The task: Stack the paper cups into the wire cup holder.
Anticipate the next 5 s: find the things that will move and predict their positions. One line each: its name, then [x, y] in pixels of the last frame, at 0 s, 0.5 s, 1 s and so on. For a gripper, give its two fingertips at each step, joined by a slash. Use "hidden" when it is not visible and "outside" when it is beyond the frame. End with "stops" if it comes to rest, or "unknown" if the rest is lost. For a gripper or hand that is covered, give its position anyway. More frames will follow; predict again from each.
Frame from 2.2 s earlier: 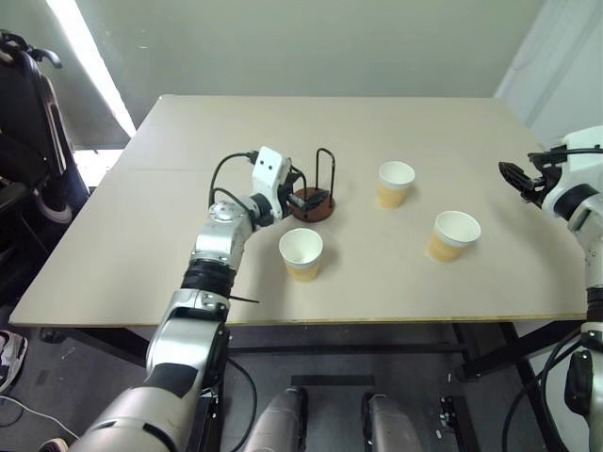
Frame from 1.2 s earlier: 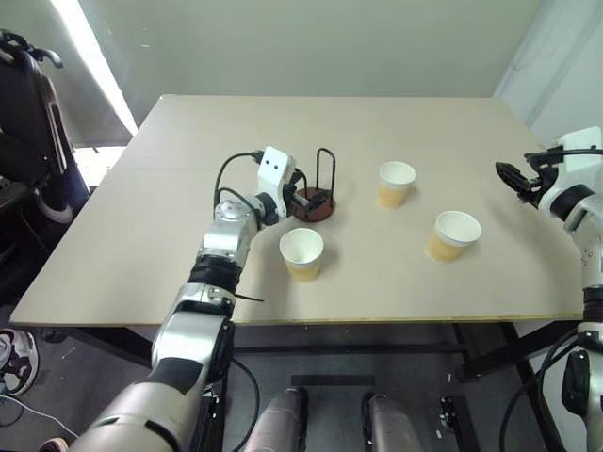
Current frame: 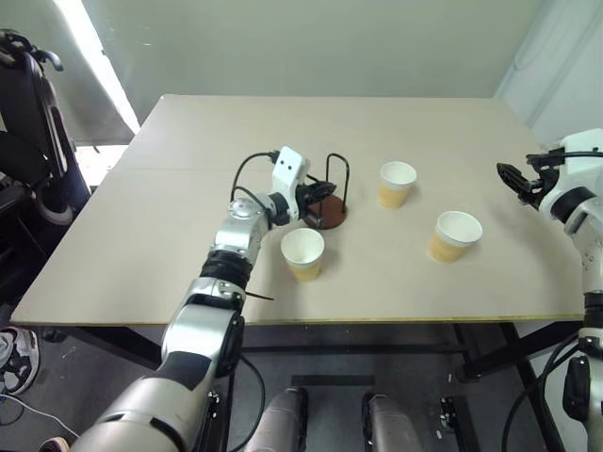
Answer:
wire cup holder with wooden base: [326, 196] [352, 205] [375, 216] [390, 228] [394, 238] [399, 246] stops
left gripper: [336, 186]/[333, 184] [363, 195]/[360, 192] [387, 207]/[383, 203] [402, 219]/[399, 215] [407, 229]/[404, 225] [413, 238]/[409, 233] [415, 245]/[411, 238] [410, 257]/[405, 237] [405, 269]/[399, 236] [393, 273]/[386, 233] [373, 261]/[369, 222]
right gripper: [497, 164]/[526, 155] [505, 166]/[534, 156] [515, 169]/[543, 156] [513, 185]/[536, 168] [498, 208]/[514, 187] [495, 209]/[510, 187] [494, 209]/[509, 188] [492, 212]/[507, 190] [491, 214]/[505, 191] [488, 214]/[502, 191] [483, 211]/[496, 189]

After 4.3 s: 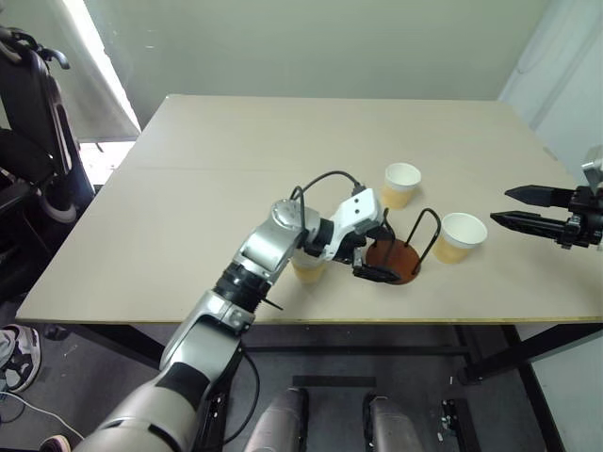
yellow and white paper cup: [400, 186] [400, 186] [400, 186] [400, 185] [399, 185] [399, 185] [397, 185] [399, 186] [403, 173] [413, 143] [421, 185]
left gripper: [400, 278]/[393, 237] [381, 266]/[375, 226] [362, 253]/[358, 216] [353, 240]/[348, 203] [345, 231]/[338, 194] [337, 221]/[328, 186] [337, 222]/[327, 187] [337, 223]/[327, 188] [337, 224]/[327, 189] [339, 226]/[329, 191] [341, 232]/[334, 196]
right gripper: [490, 215]/[504, 192] [485, 212]/[498, 190] [480, 210]/[493, 187] [454, 204]/[467, 176] [431, 198]/[443, 165] [407, 192]/[420, 153] [398, 202]/[408, 166] [396, 201]/[402, 183] [398, 186]/[406, 173] [409, 161]/[422, 146] [420, 205]/[435, 186]

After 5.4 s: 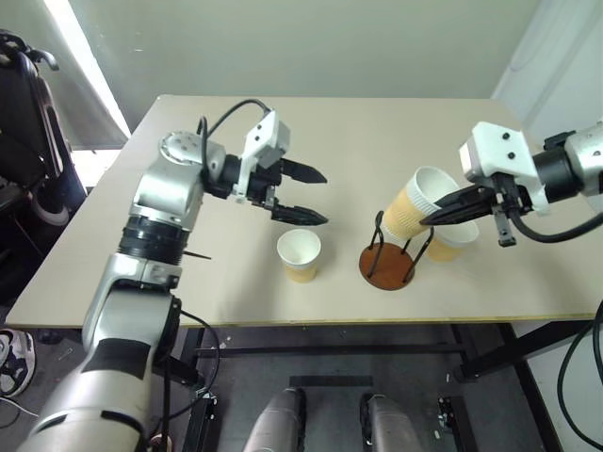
wire cup holder with wooden base: [391, 253] [395, 257] [398, 258] [398, 258] [398, 258] [398, 258] [398, 258] [398, 258] [401, 259] [404, 260] [408, 262]
yellow and white paper cup: [420, 202] [424, 215] [398, 250] [398, 250] [398, 250] [398, 250] [398, 250] [398, 250] [401, 252] [405, 253] [409, 254]
yellow and white paper cup: [299, 254] [301, 258] [301, 258] [301, 258] [301, 258] [300, 249] [300, 238] [304, 220] [338, 203] [380, 187] [422, 170]
yellow and white paper cup: [451, 236] [456, 239] [456, 239] [456, 239] [456, 239] [456, 239] [456, 239] [457, 241] [460, 242] [464, 242] [467, 243]
left gripper: [329, 220]/[328, 181] [317, 218]/[318, 177] [317, 220]/[318, 178] [301, 245]/[309, 202] [285, 269]/[301, 226] [293, 266]/[304, 235] [302, 257]/[307, 238] [306, 239]/[310, 221] [340, 224]/[341, 205] [381, 209]/[378, 188] [422, 195]/[416, 172]
right gripper: [419, 222]/[434, 203] [425, 234]/[437, 218] [408, 241]/[405, 217] [417, 233]/[415, 207] [426, 225]/[425, 198] [430, 231]/[428, 204] [434, 236]/[432, 209] [435, 246]/[433, 218] [441, 254]/[439, 226] [447, 261]/[446, 234] [454, 268]/[453, 241]

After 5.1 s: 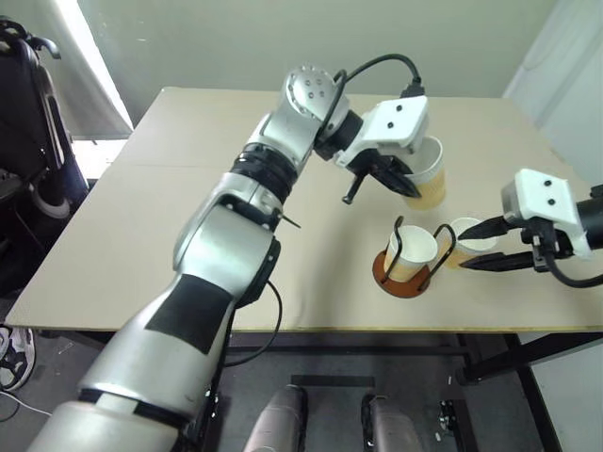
wire cup holder with wooden base: [408, 262] [409, 261] [411, 260] [411, 260] [411, 260] [405, 259] [400, 261] [391, 260] [387, 261] [383, 261] [380, 261]
yellow and white paper cup: [409, 254] [410, 253] [411, 252] [411, 252] [411, 252] [407, 253] [402, 256] [393, 254] [388, 255] [384, 254] [381, 254]
yellow and white paper cup: [420, 172] [420, 184] [420, 195] [424, 211] [424, 218] [416, 237] [405, 247] [395, 248] [390, 249] [385, 248] [383, 248]
yellow and white paper cup: [467, 243] [468, 242] [468, 242] [468, 242] [468, 242] [469, 242] [461, 244] [449, 243] [443, 243] [437, 243] [434, 242]
left gripper: [421, 197]/[415, 174] [421, 207]/[415, 184] [420, 218]/[416, 194] [423, 233]/[420, 210] [419, 239]/[418, 218] [413, 248]/[431, 227] [424, 230]/[450, 187] [392, 202]/[399, 157] [367, 198]/[367, 158] [362, 193]/[359, 153] [341, 197]/[336, 159]
right gripper: [459, 265]/[457, 238] [464, 260]/[466, 222] [468, 256]/[475, 205] [469, 259]/[476, 208] [468, 264]/[475, 213] [471, 266]/[478, 215] [476, 262]/[484, 212] [468, 254]/[476, 207] [455, 250]/[461, 206] [450, 261]/[450, 221] [437, 263]/[439, 229]

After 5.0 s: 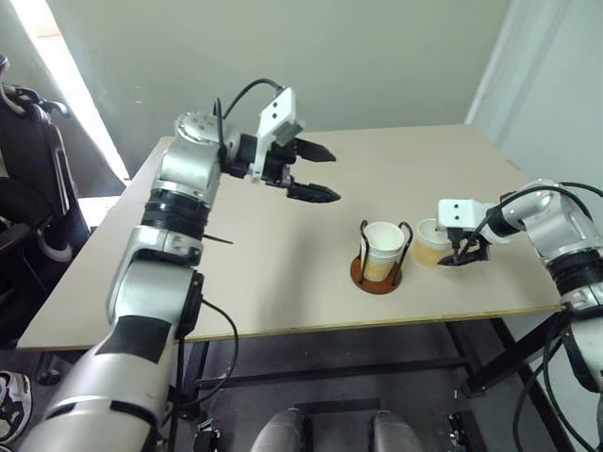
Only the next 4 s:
wire cup holder with wooden base: [380, 261] [382, 263] [386, 266] [389, 269] stops
yellow and white paper cup: [381, 254] [384, 256] [387, 259] [391, 262] stops
yellow and white paper cup: [383, 248] [385, 250] [389, 253] [393, 256] stops
yellow and white paper cup: [434, 242] [441, 222] [447, 197] [447, 164] [427, 196] [422, 225] [408, 240] [404, 248] [402, 250]
left gripper: [341, 197]/[336, 159] [329, 202]/[324, 166] [322, 208]/[317, 172] [318, 215]/[314, 180] [323, 220]/[321, 186] [326, 219]/[327, 182] [327, 219]/[327, 182] [325, 213]/[319, 179] [312, 182]/[290, 159]
right gripper: [437, 263]/[439, 229] [440, 240]/[444, 218] [444, 216]/[452, 198] [443, 186]/[456, 169] [426, 220]/[439, 202] [426, 248]/[434, 231] [416, 248]/[417, 230] [406, 184]/[420, 159] [445, 164]/[472, 153]

